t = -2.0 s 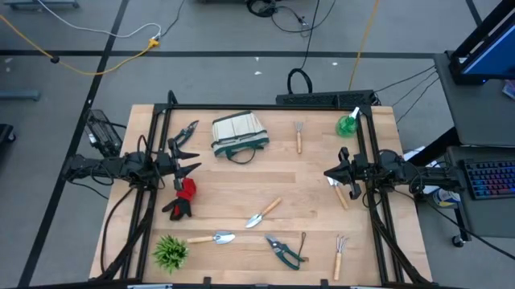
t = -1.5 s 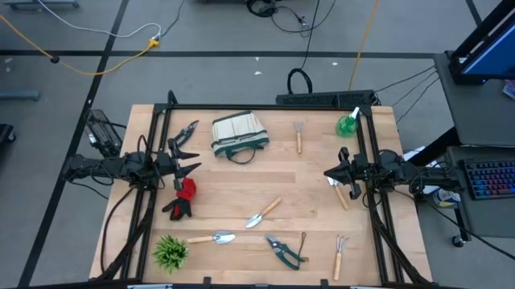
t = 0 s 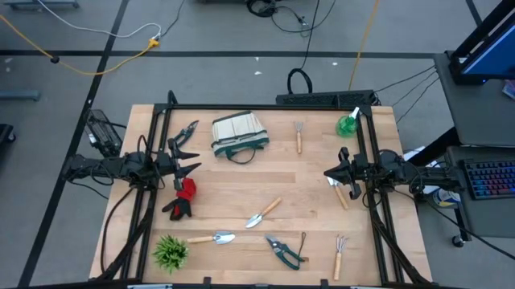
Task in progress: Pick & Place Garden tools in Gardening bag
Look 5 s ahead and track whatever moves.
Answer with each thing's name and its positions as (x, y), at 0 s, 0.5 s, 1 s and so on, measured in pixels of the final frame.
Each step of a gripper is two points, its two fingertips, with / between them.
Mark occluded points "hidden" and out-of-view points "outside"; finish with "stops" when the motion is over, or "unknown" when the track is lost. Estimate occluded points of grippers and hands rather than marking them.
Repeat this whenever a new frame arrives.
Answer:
robot's left gripper: (200, 156)/(201, 164) (199, 155)/(201, 163) (199, 152)/(201, 160) (196, 146)/(200, 153) (196, 146)/(199, 153) (196, 146)/(200, 154) (197, 146)/(199, 154) (197, 146)/(199, 153) (198, 145)/(200, 152) (204, 142)/(207, 149) (211, 137)/(215, 143)
robot's right gripper: (323, 176)/(323, 176) (323, 176)/(323, 176) (323, 176)/(323, 176) (323, 176)/(323, 176) (323, 176)/(323, 176) (323, 174)/(323, 174) (324, 157)/(324, 157) (326, 155)/(327, 154) (328, 153)/(330, 147) (323, 152)/(325, 147) (317, 151)/(319, 145)

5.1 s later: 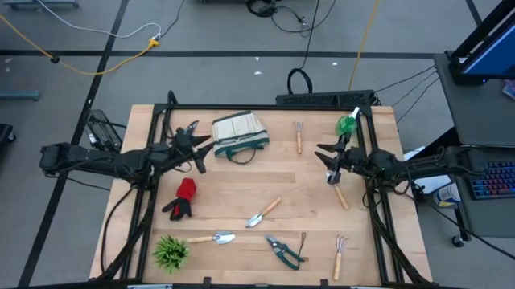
cream and green gardening bag: (239, 135) (239, 135) (239, 135) (238, 135) (236, 134) (235, 134) (235, 133) (235, 131) (239, 132) (245, 142) (245, 147)
robot's left gripper: (212, 136)/(216, 142) (221, 138)/(225, 145) (221, 146)/(225, 152) (219, 147)/(222, 153) (213, 140)/(217, 146) (212, 137)/(215, 143) (210, 134)/(214, 140) (212, 130)/(215, 134) (220, 131)/(220, 131) (225, 130)/(225, 130) (224, 135)/(225, 135)

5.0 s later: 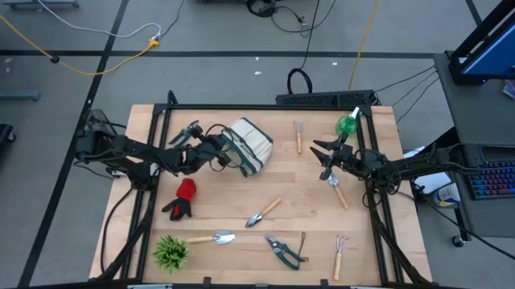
cream and green gardening bag: (245, 147) (250, 149) (253, 152) (251, 156) (248, 162) (246, 168) (246, 168) (247, 169) (248, 169) (249, 167) (252, 163)
robot's left gripper: (224, 135)/(225, 135) (230, 137)/(230, 137) (230, 138)/(230, 138) (232, 143)/(232, 144) (233, 150)/(233, 150) stops
robot's right gripper: (310, 147)/(313, 141) (310, 148)/(312, 142) (310, 147)/(312, 142) (310, 148)/(312, 142) (307, 155)/(310, 146) (304, 164)/(305, 153) (279, 164)/(281, 154) (267, 175)/(268, 165) (267, 178)/(267, 167) (268, 175)/(269, 165) (270, 162)/(272, 155)

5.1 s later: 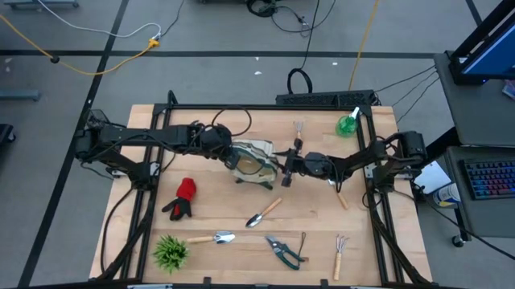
cream and green gardening bag: (253, 162) (254, 164) (254, 171) (254, 177) (256, 172) (258, 168) stops
robot's left gripper: (231, 152)/(232, 152) (231, 153)/(232, 153) (233, 160)/(233, 161) (233, 162)/(233, 162) (231, 151)/(233, 153) (236, 140)/(237, 144) (248, 144)/(248, 154) (259, 157)/(259, 166) (259, 162)/(259, 171) (259, 166)/(259, 166) (258, 155)/(258, 156)
robot's right gripper: (271, 160)/(272, 155) (272, 157)/(272, 157) (271, 165)/(271, 165) (275, 171)/(275, 171) (277, 167)/(277, 166) (279, 159)/(279, 159) stops

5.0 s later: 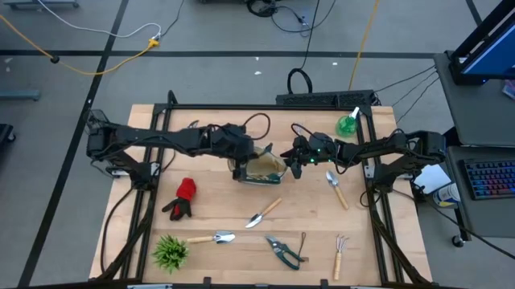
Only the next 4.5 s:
robot's left gripper: (258, 155)/(258, 156) (254, 138)/(254, 139) (250, 127)/(251, 132) (248, 122)/(249, 128) (250, 128)/(252, 134) (239, 140)/(241, 146) (229, 152)/(230, 158) (223, 158)/(224, 163) stops

